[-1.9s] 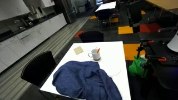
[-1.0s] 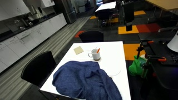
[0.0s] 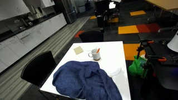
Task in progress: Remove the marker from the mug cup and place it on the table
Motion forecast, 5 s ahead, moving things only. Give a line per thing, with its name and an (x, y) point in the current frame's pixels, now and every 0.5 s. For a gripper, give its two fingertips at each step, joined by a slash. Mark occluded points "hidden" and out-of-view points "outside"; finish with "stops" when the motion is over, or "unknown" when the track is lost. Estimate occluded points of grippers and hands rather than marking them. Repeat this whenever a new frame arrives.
orange-capped marker: (97, 53) (97, 53) (97, 53) (97, 53) (97, 53) (97, 53) (97, 53) (97, 53) (97, 53) (96, 51) (96, 47)
gripper: (105, 27)/(102, 33) (103, 32)/(100, 37) (103, 32)/(100, 38) (100, 36)/(97, 41) (98, 39)/(96, 44) (98, 43)/(97, 47) (99, 46)/(98, 49) (99, 48)/(98, 50) (98, 49)/(98, 50) (97, 48)/(97, 49) (96, 42)/(96, 43)

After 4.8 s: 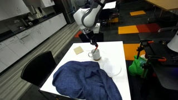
orange-capped marker: (95, 49) (96, 44) (97, 38) (98, 34) (98, 34) (96, 35) (98, 35) (101, 37) (105, 41) (106, 47) (113, 49)
gripper: (97, 45)/(96, 46) (96, 36)/(96, 37) (98, 27)/(97, 27) (99, 32)/(98, 32) (99, 32)/(98, 33) (96, 34)/(95, 34) (98, 35)/(97, 35) (101, 37)/(100, 37) (105, 42)/(104, 42) (106, 45)/(104, 45) (106, 44)/(101, 45)

